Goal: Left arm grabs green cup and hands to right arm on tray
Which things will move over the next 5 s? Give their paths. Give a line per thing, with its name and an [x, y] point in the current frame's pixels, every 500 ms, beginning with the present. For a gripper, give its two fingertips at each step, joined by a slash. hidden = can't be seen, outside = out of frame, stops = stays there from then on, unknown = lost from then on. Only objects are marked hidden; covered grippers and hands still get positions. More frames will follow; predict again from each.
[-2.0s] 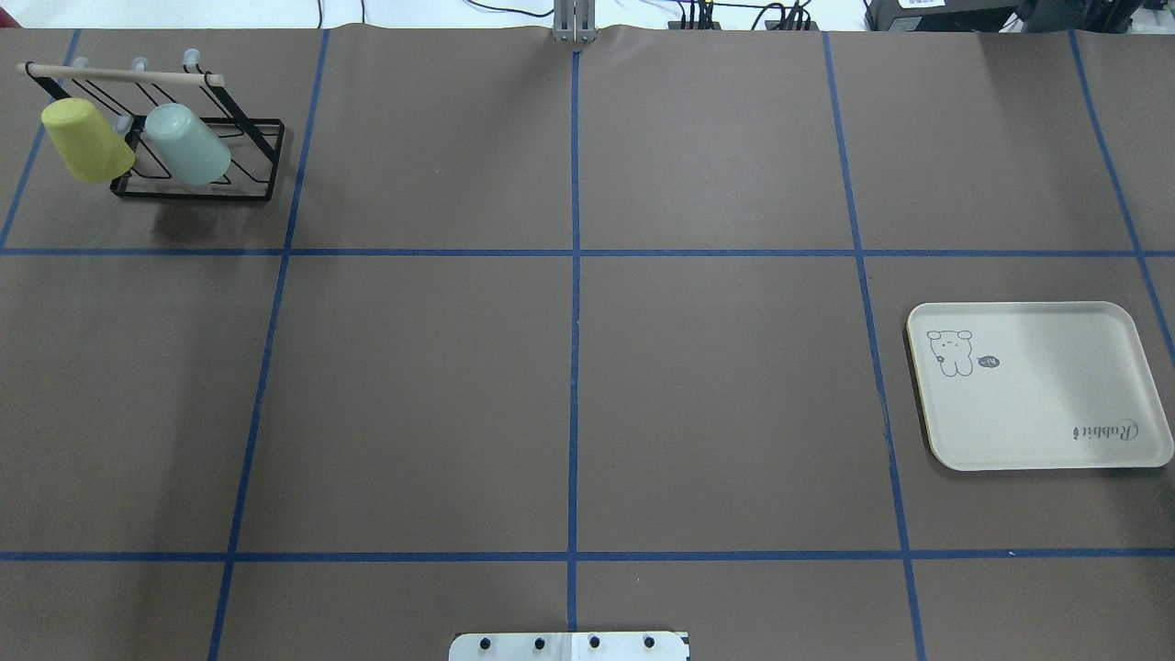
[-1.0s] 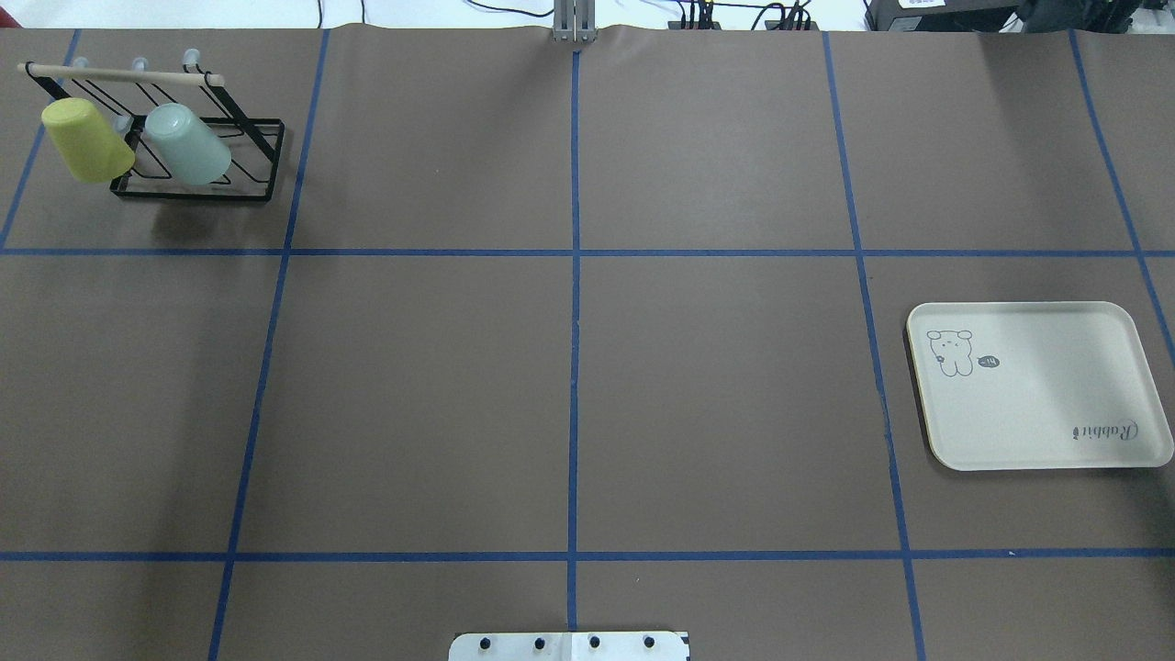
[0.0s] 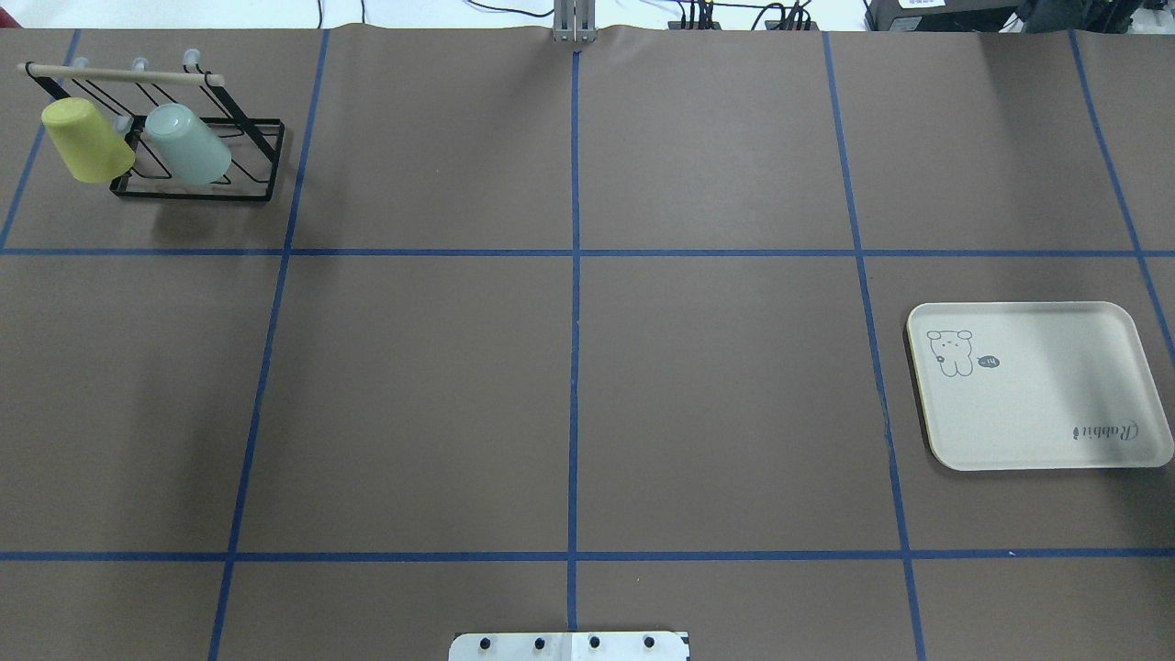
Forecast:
robot's left gripper: outside outside [20, 144]/[78, 161] [90, 115]/[153, 128] [134, 92]/[195, 104] [154, 92]/[212, 111] [152, 97]/[209, 119] [157, 111]/[214, 134] [165, 120]/[220, 142] [163, 124]/[215, 149] [166, 128]/[212, 150]
robot's right gripper: outside [1169, 216]/outside [1162, 219]/outside stops

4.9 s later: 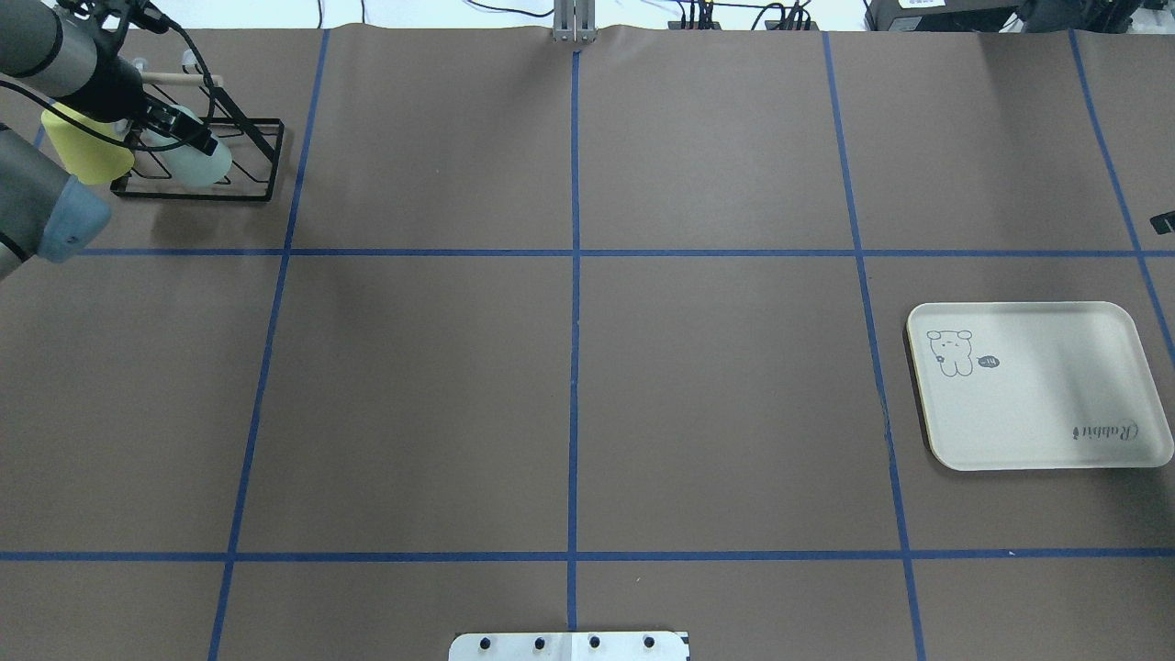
pale green cup: [189, 145] [184, 136] [162, 104] [142, 111] [153, 119] [261, 133] [329, 147] [399, 170] [439, 198] [477, 250] [517, 285]
robot's left gripper: [166, 127]/[213, 150] [164, 119]/[203, 137] [138, 85]/[182, 104] [115, 90]/[162, 110] [148, 99]/[197, 108] [241, 126]/[284, 120] [308, 142]/[341, 124] [385, 173]/[405, 145] [433, 209]/[439, 173] [469, 260]/[476, 226] [511, 299]/[521, 268]
robot's right gripper: [1160, 223]/outside [1160, 223]/outside [1159, 223]/outside [1156, 221]/outside [1084, 213]/[1146, 191] [995, 193]/[1049, 191] [934, 147]/[967, 165] [871, 165]/[886, 184] [782, 228]/[774, 244] [710, 246]/[688, 268] [678, 236]/[654, 266]

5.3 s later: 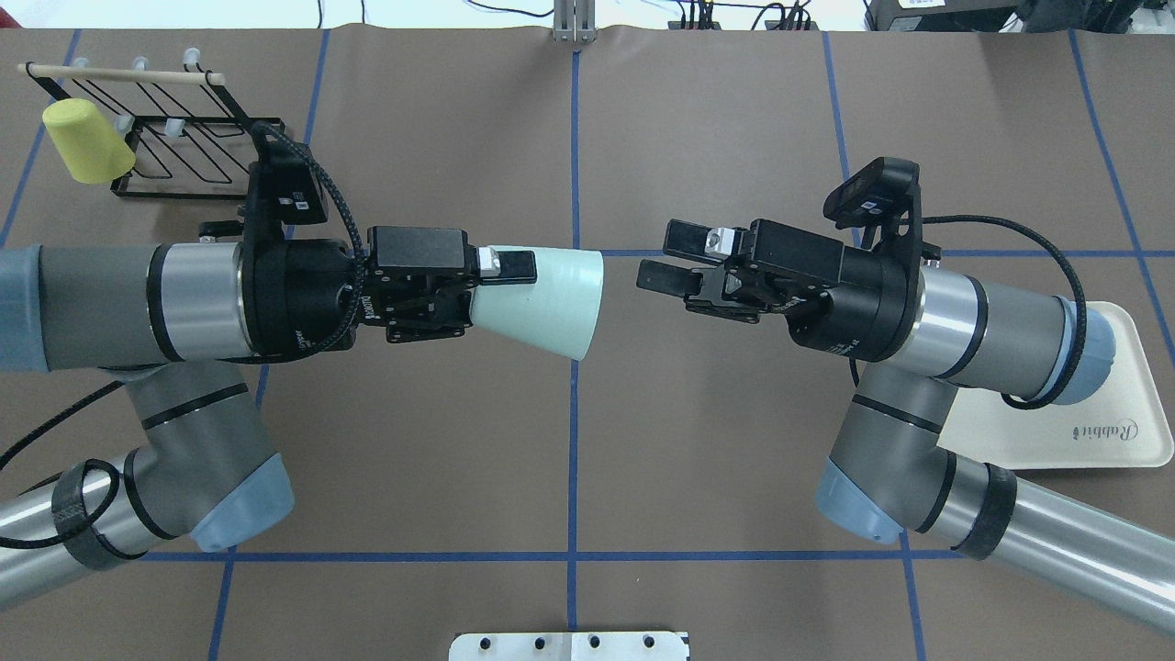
pale green cup: [538, 301] [545, 300] [551, 300] [559, 299] [564, 298] [570, 287] [575, 277] [587, 260] [618, 209] [744, 135] [852, 145]
robot's left gripper: [524, 303]/[535, 272] [532, 302]/[544, 272] [539, 301]/[551, 270] [542, 304]/[555, 273] [547, 303]/[560, 272] [551, 301]/[564, 270] [543, 298]/[564, 257] [511, 270]/[537, 234] [503, 268]/[529, 232] [481, 273]/[512, 239] [457, 264]/[506, 242]
robot's right gripper: [665, 237]/[640, 270] [651, 231]/[625, 266] [638, 230]/[613, 266] [622, 228]/[601, 263] [605, 232]/[592, 259] [594, 241]/[588, 255] [595, 246]/[594, 249] [614, 218]/[613, 220] [646, 154]/[647, 157] [745, 92]/[747, 95] [836, 93]/[839, 95]

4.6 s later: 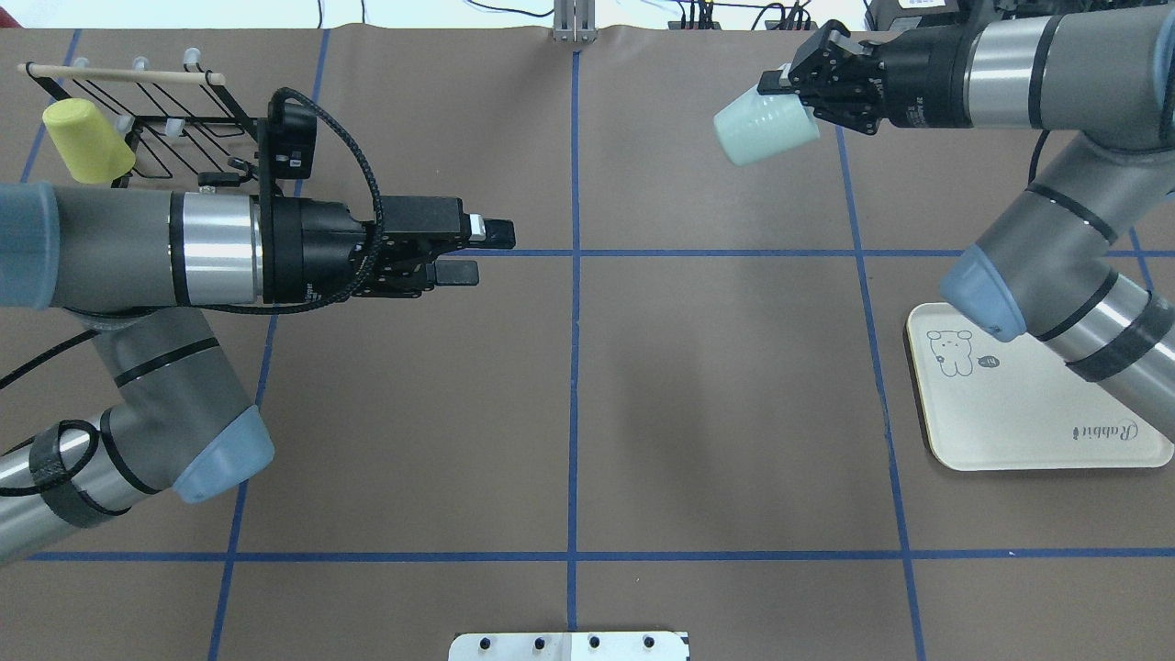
pale green cup: [766, 123] [868, 149] [970, 176] [1038, 219] [1085, 273] [1067, 294] [1051, 305] [1033, 328] [1058, 348] [1048, 359] [1035, 367]
robot's left gripper: [479, 272]/[512, 240] [450, 261]/[502, 242] [385, 248]/[448, 249] [263, 250]/[331, 271] [41, 225]/[110, 260] outside outside outside stops
robot's right gripper: [762, 87]/[764, 90] [851, 99]/[855, 101] [967, 162]/[972, 162] [1046, 225]/[1051, 225] [1066, 265]/[1070, 264] [1040, 282]/[1044, 282] [1027, 296]/[1031, 296] [1009, 320]/[1013, 320] [1029, 346]/[1034, 347] [1007, 353]/[1040, 354] [1001, 346]/[1074, 342]

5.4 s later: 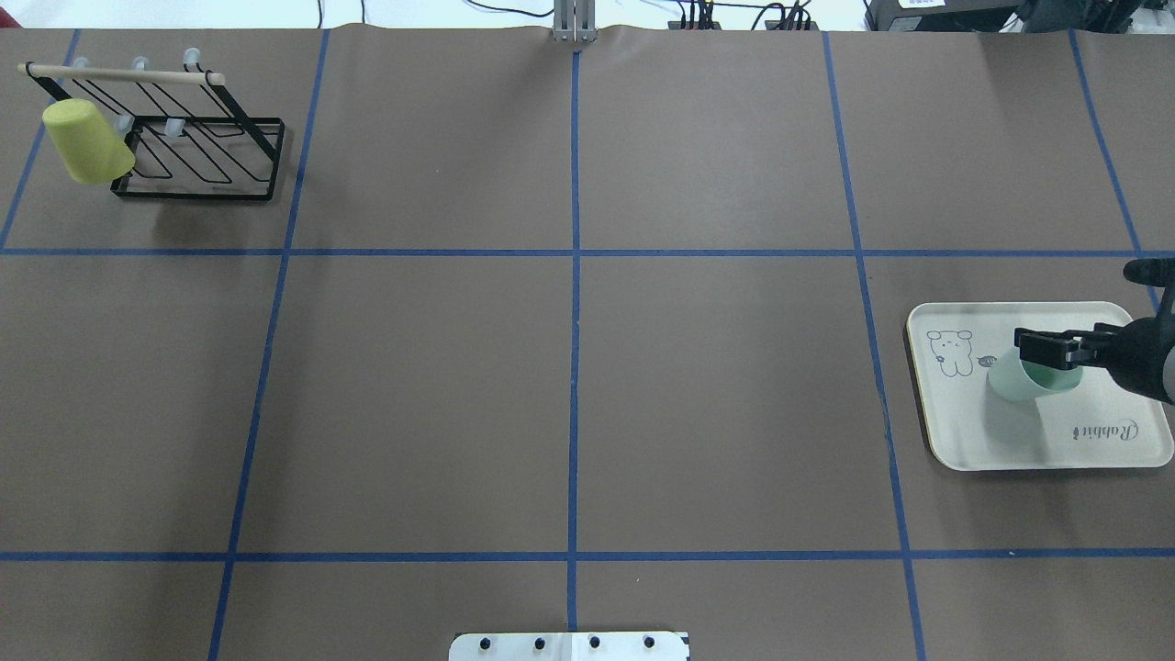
robot's right gripper: [1053, 314]/[1127, 306] [1169, 263]/outside outside outside outside outside outside stops

